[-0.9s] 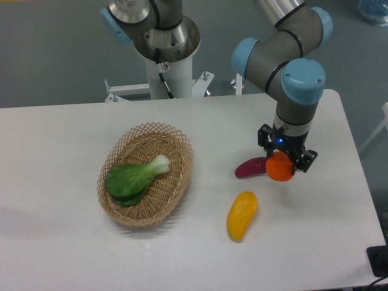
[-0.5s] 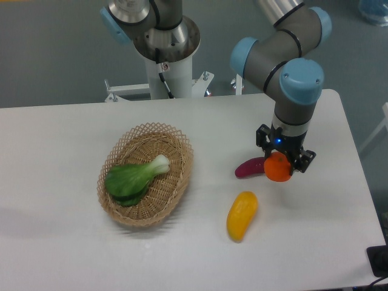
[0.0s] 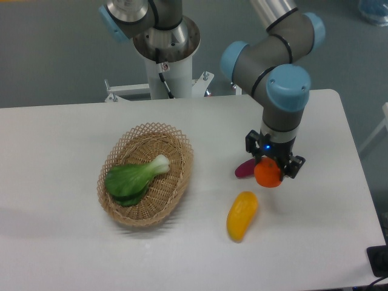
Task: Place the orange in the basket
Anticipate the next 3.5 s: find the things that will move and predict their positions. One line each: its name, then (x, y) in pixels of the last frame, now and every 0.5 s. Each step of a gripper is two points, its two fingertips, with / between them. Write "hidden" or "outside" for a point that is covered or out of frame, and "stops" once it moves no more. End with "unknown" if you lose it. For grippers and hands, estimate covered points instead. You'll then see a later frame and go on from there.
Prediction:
orange: (268, 173) (239, 187) (197, 195) (158, 199) (151, 201) (156, 193) stops
gripper: (280, 178)/(258, 164) (253, 189)/(230, 176) (210, 199)/(188, 186) (168, 203)/(149, 187) (146, 198)/(126, 177) (151, 198)/(129, 176) (209, 201)/(179, 184) (259, 194)/(226, 181)

